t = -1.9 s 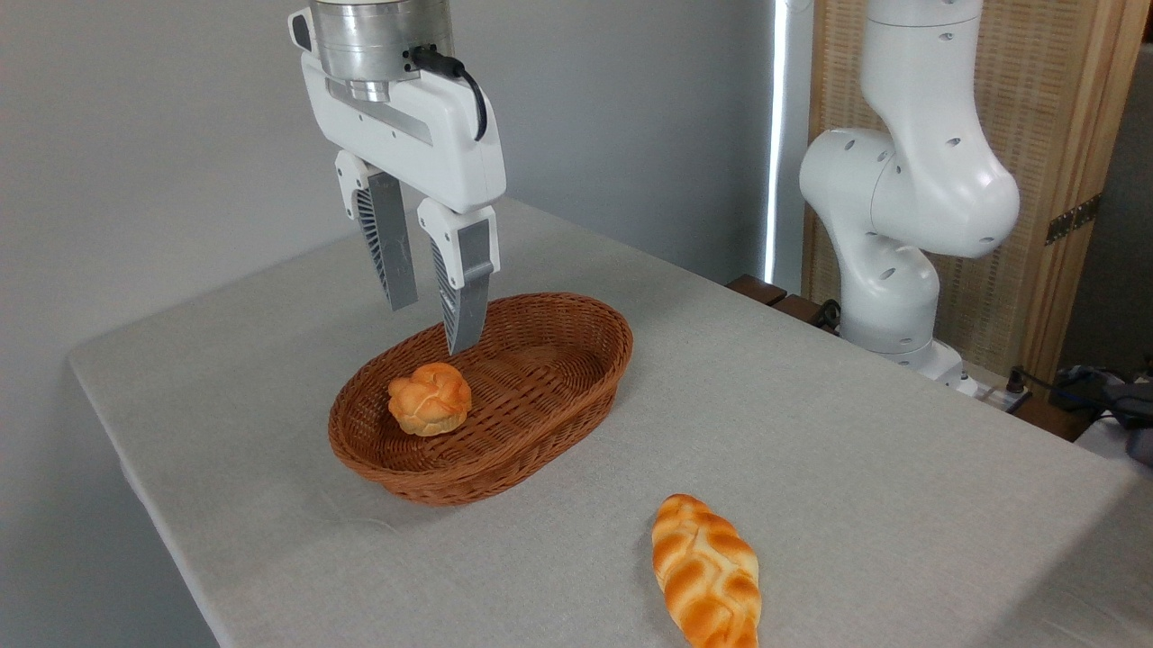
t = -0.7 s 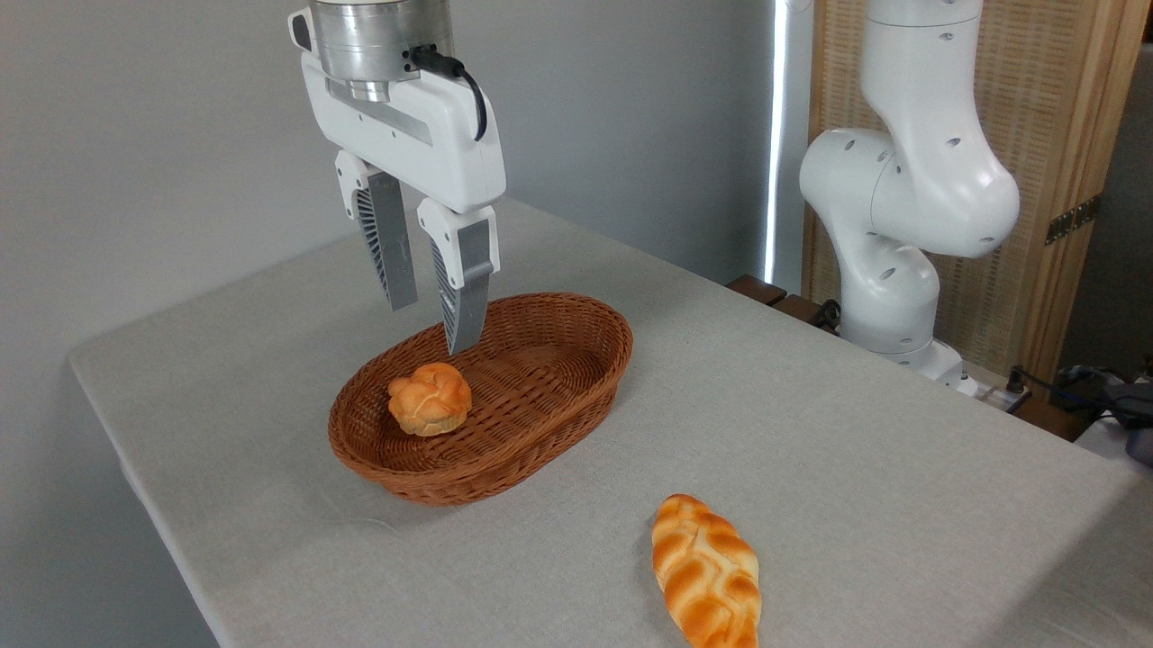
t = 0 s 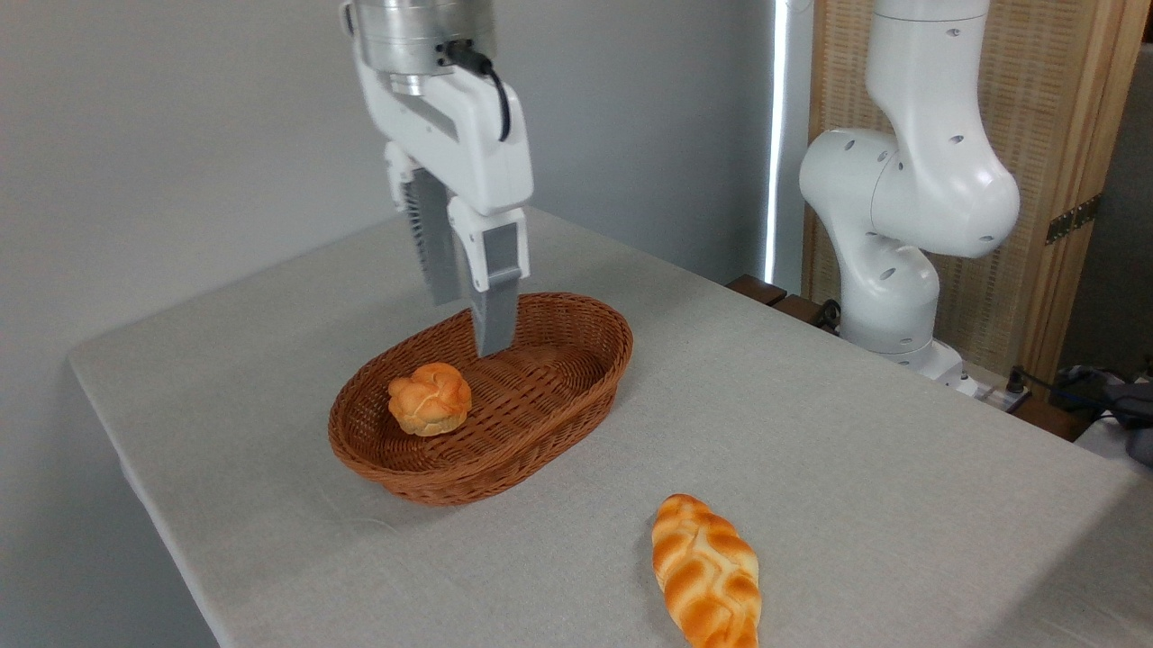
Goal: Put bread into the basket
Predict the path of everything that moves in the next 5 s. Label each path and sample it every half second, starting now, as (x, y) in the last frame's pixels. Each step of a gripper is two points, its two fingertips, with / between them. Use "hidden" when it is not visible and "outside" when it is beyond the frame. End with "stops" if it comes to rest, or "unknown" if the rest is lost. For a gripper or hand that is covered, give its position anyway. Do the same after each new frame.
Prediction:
white gripper with grey fingers: (490, 355)/(445, 304) (564, 383)/(559, 326) (616, 430)/(656, 356) (630, 472)/(703, 410) (654, 507)/(745, 450) (679, 530)/(766, 470) (671, 553)/(757, 497) (664, 570)/(752, 515) (665, 589)/(751, 535) (665, 596)/(749, 545) (672, 589)/(742, 545)

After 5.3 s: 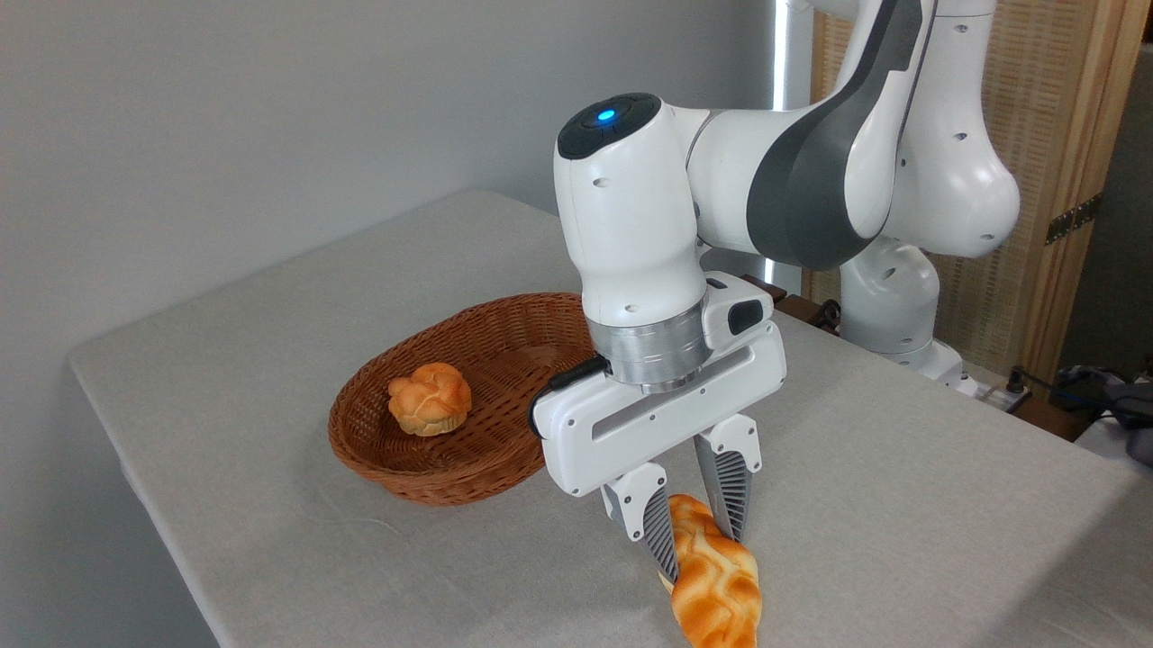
long braided bread: (708, 578) (714, 579) (718, 578) (693, 529) (643, 423) (578, 330) (532, 303) (516, 310) stops
white gripper with grey fingers: (676, 585)/(737, 545) (685, 584)/(740, 547) (694, 579)/(739, 547) (672, 522)/(705, 492) (623, 424)/(640, 395) (572, 338)/(572, 313) (534, 314)/(521, 290) (519, 321)/(501, 297) (518, 324)/(497, 297) (521, 327)/(492, 294) (523, 330)/(489, 291)

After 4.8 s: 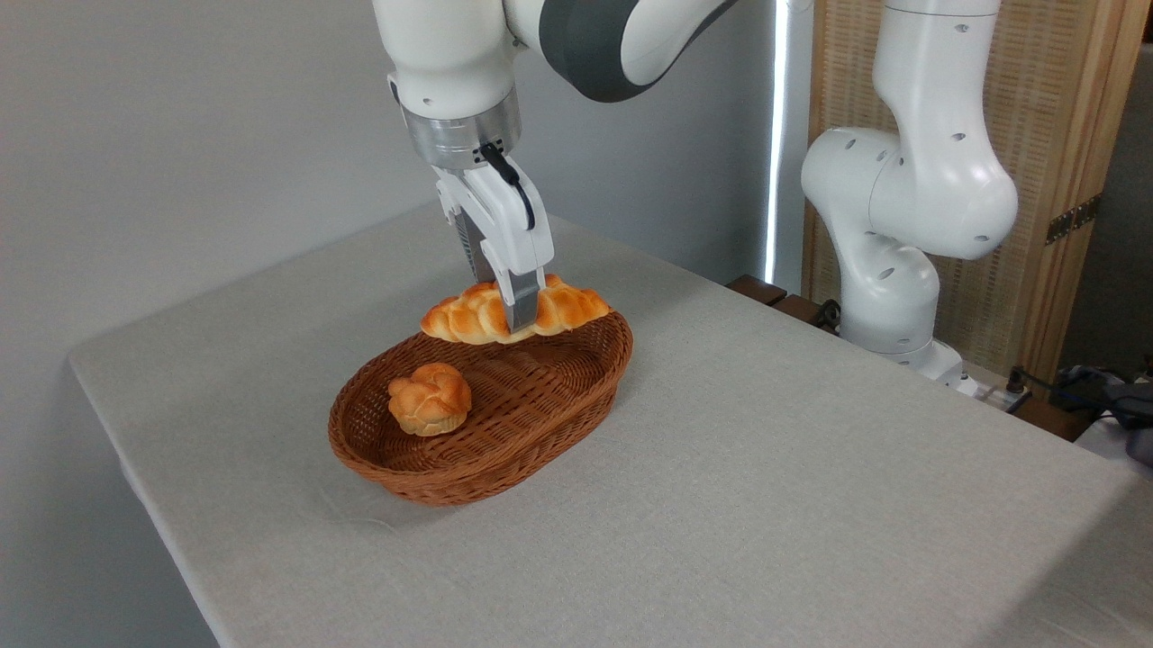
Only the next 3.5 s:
long braided bread: (513, 311) (515, 313) (522, 380) (512, 412) stops
white gripper with grey fingers: (522, 329)/(490, 292) (524, 331)/(488, 290) (526, 337)/(483, 284) (526, 338)/(481, 283) (516, 326)/(464, 274) (505, 313)/(448, 266) (490, 315)/(430, 269) (476, 328)/(418, 281)

